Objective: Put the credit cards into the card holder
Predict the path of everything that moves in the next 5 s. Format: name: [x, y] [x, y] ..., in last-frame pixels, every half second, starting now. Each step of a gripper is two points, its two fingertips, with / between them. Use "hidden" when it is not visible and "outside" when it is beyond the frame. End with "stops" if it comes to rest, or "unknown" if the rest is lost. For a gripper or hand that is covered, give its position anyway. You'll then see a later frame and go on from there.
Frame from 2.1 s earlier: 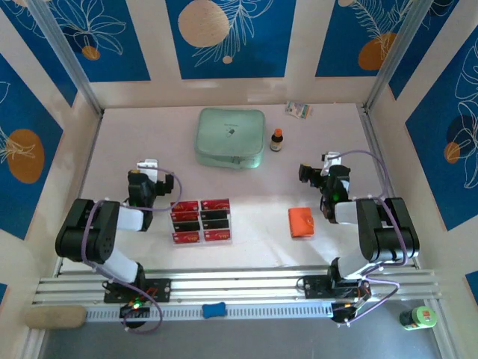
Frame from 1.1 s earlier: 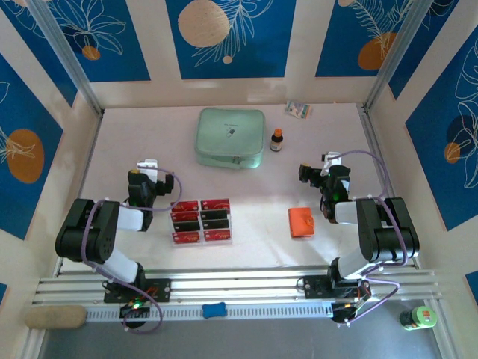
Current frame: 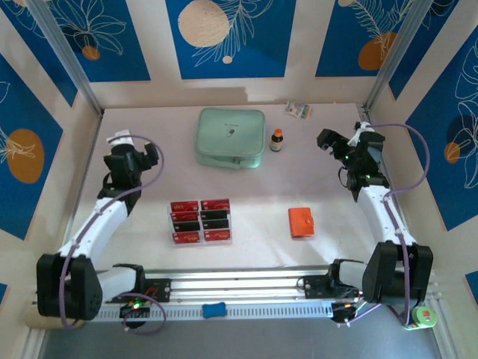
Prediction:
clear stand with red and black credit cards: [200, 222] [200, 222] [200, 222] [204, 220] [210, 214] [222, 191] [226, 179] stops
robot's left gripper: [118, 154]/[146, 146] [125, 204]/[150, 189] [130, 226]/[154, 210] [135, 228]/[159, 213] [146, 223]/[170, 210] [162, 200]/[186, 190] [168, 190]/[191, 179] [167, 189]/[190, 179] [163, 193]/[188, 186] [170, 208]/[195, 203] [170, 207]/[195, 201]
robot's right gripper: [324, 134]/[346, 145] [241, 205]/[261, 195] [234, 250]/[252, 233] [230, 243]/[248, 228] [233, 230]/[253, 217] [242, 209]/[263, 201] [245, 195]/[266, 189] [247, 194]/[269, 189] [250, 203]/[271, 198] stops

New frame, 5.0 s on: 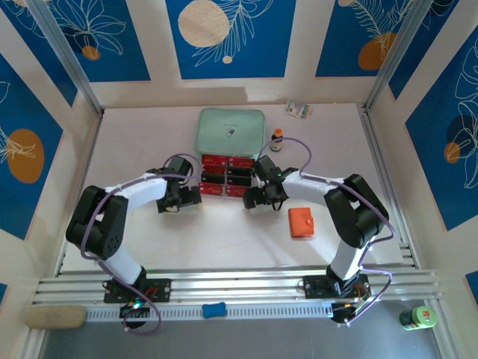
clear stand with red and black credit cards: [226, 177] [226, 174] [227, 171] [227, 167] stops
orange card holder: [301, 222] [301, 222] [301, 222] [301, 222] [301, 222] [301, 222] [301, 222] [301, 222] [288, 212] [272, 199] [255, 185]
robot's left gripper: [170, 207]/[195, 201] [175, 201]/[199, 195] [177, 197]/[201, 191] [180, 193]/[204, 187] [180, 190]/[204, 184] [178, 192]/[202, 185] [193, 195]/[216, 187] [198, 195]/[221, 188] [199, 195]/[222, 189] [198, 195]/[221, 189] [201, 184]/[221, 174]
robot's right gripper: [251, 201]/[272, 196] [250, 194]/[270, 189] [250, 190]/[270, 184] [251, 182]/[271, 177] [252, 183]/[273, 178] [280, 191]/[302, 192] [308, 214]/[323, 223] [305, 228]/[317, 236] [305, 228]/[313, 234] [303, 224]/[303, 224] [267, 189]/[267, 189]

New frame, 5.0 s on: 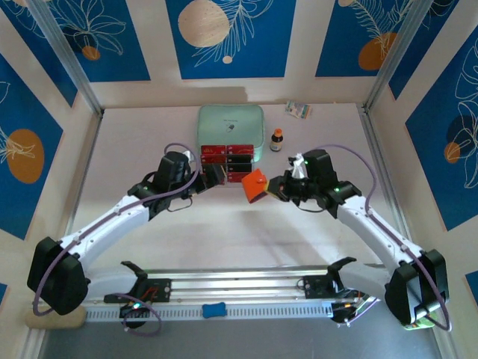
orange card holder: [255, 185] [246, 179] [237, 173] [227, 167] [226, 167] [225, 167] [222, 174] [221, 177] [222, 175] [225, 169] [226, 163]
robot's left gripper: [201, 184]/[222, 174] [210, 176]/[223, 161] [213, 173]/[222, 156] [216, 164]/[220, 154] [215, 162]/[219, 152] [217, 155]/[219, 151] [217, 163]/[217, 162] [217, 166]/[218, 165] [218, 170]/[219, 169] [219, 162]/[220, 161] [220, 145]/[220, 143]
robot's right gripper: [266, 189]/[266, 189] [242, 172]/[242, 173] [237, 169]/[237, 169] [237, 167]/[237, 167] [237, 169]/[237, 169] [237, 172]/[237, 172] [249, 167]/[258, 173] [227, 173]/[239, 175] [234, 181]/[242, 181] [261, 183]/[272, 186] [247, 167]/[252, 175]

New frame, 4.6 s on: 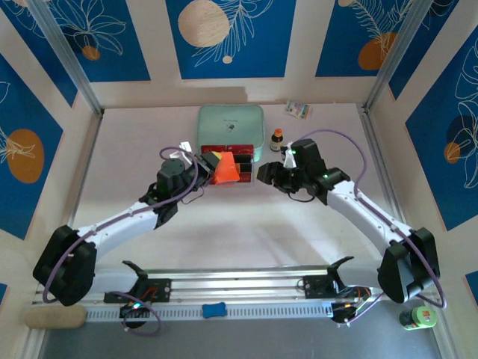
orange card holder: [226, 168] [227, 162] [228, 155] [229, 151] [230, 152] [232, 154] [239, 165] [244, 174] [244, 180] [245, 185] [244, 188]
robot's left gripper: [220, 157]/[220, 157] [219, 142]/[219, 141] [219, 141]/[219, 140] [220, 141]/[220, 140] [221, 142]/[221, 141] [224, 143]/[224, 142] [222, 164]/[225, 147] [219, 154]/[241, 144] [220, 167]/[246, 163] [223, 170]/[249, 167] [209, 179]/[235, 177]
robot's right gripper: [258, 177]/[268, 181] [245, 163]/[249, 171] [241, 161]/[244, 170] [241, 159]/[244, 167] [240, 157]/[242, 165] [238, 157]/[240, 162] [249, 167]/[249, 168] [254, 183]/[254, 183] [252, 187]/[253, 187] [253, 187]/[253, 187] [260, 185]/[260, 185]

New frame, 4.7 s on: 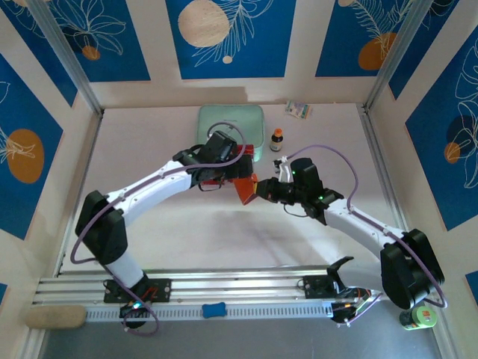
orange card holder: [245, 187] [244, 189] [243, 191] [242, 194] [240, 197] [234, 204] [229, 211] [225, 215] stops
robot's left gripper: [220, 171]/[247, 169] [204, 189]/[230, 187] [196, 193]/[224, 193] [210, 180]/[236, 177] [210, 196]/[237, 195] [198, 202]/[224, 207] [193, 203]/[218, 211] [189, 206]/[214, 215] [189, 205]/[214, 215] stops
robot's right gripper: [255, 188]/[255, 188] [260, 186]/[261, 186] [256, 193]/[256, 193] [254, 198]/[254, 198] [253, 199]/[253, 199] [250, 205]/[251, 206] [241, 214]/[241, 214] [240, 217]/[242, 218] [248, 218]/[253, 221] [254, 204]/[263, 209] [243, 207]/[255, 210]

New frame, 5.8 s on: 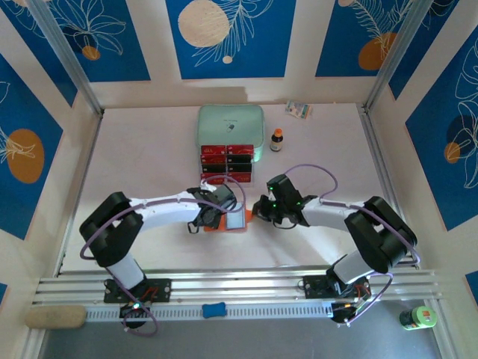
clear stand with red and black credit cards: [227, 165] [227, 165] [227, 165] [227, 165] [227, 165] [227, 165] [228, 165] [230, 165] [237, 165] [257, 165] [259, 165]
robot's left gripper: [183, 209]/[209, 217] [183, 210]/[208, 218] [182, 209]/[207, 218] [181, 209]/[206, 216] [179, 211]/[205, 217] [171, 207]/[199, 204] [159, 194]/[184, 186] [164, 184]/[188, 177] [176, 179]/[200, 173] [199, 169]/[222, 165] [197, 174]/[220, 165]
robot's right gripper: [254, 212]/[255, 212] [247, 202]/[248, 202] [252, 209]/[255, 212] [258, 202]/[259, 203] [233, 209]/[234, 210] [219, 216]/[219, 216] [218, 218]/[218, 218] stops

